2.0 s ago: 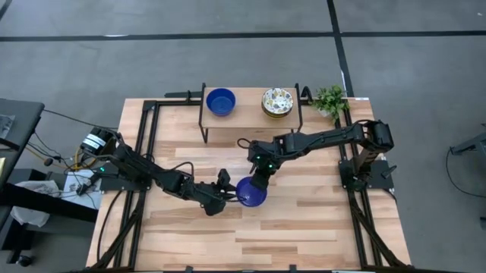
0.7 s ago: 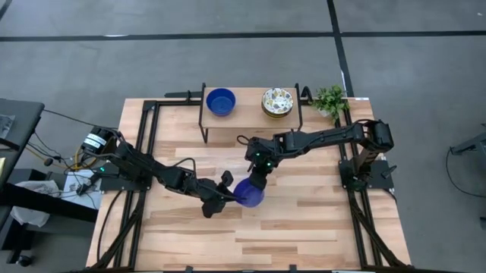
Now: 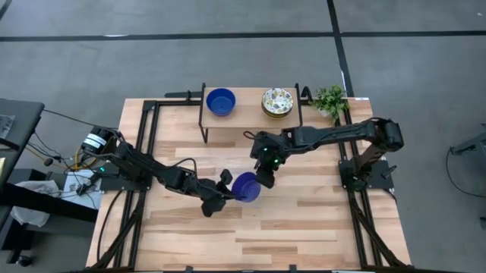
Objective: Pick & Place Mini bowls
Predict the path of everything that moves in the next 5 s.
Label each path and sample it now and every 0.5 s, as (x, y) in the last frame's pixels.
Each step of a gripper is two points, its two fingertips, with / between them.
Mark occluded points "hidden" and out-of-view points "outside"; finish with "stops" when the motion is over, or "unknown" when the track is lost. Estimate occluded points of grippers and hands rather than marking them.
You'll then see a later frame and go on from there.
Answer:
blue mini bowl: (246, 187) (240, 167) (235, 147) (229, 125) (224, 99) (223, 94) (222, 96) (221, 98) stops
robot's left gripper: (236, 197)/(236, 197) (238, 184)/(238, 184) (233, 174)/(233, 174) (226, 138)/(226, 138) (226, 110)/(226, 111) (224, 108)/(224, 108) (222, 104)/(223, 108) (222, 104)/(223, 108) (223, 107)/(223, 108) (221, 111)/(221, 112) (221, 108)/(222, 113)
robot's right gripper: (255, 180)/(257, 175) (269, 168)/(270, 162) (279, 176)/(279, 170) (280, 179)/(280, 173) (276, 181)/(276, 175) (273, 184)/(273, 178) stops

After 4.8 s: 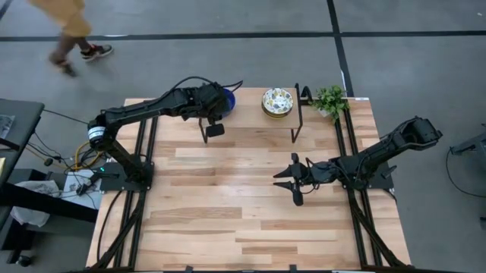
robot's left gripper: (221, 110)/(222, 113) (219, 105)/(220, 111) (206, 106)/(208, 112) (203, 131)/(204, 137) (196, 142)/(197, 148) (191, 149)/(191, 154) (194, 156)/(194, 162) (194, 160)/(194, 166) stops
robot's right gripper: (273, 184)/(273, 178) (273, 184)/(273, 178) (273, 183)/(273, 178) (272, 180)/(272, 174) (272, 179)/(272, 173) (272, 183)/(272, 177) (274, 189)/(273, 183) (306, 186)/(302, 180) (323, 182)/(319, 177) (314, 184)/(311, 178) (311, 181)/(308, 175)

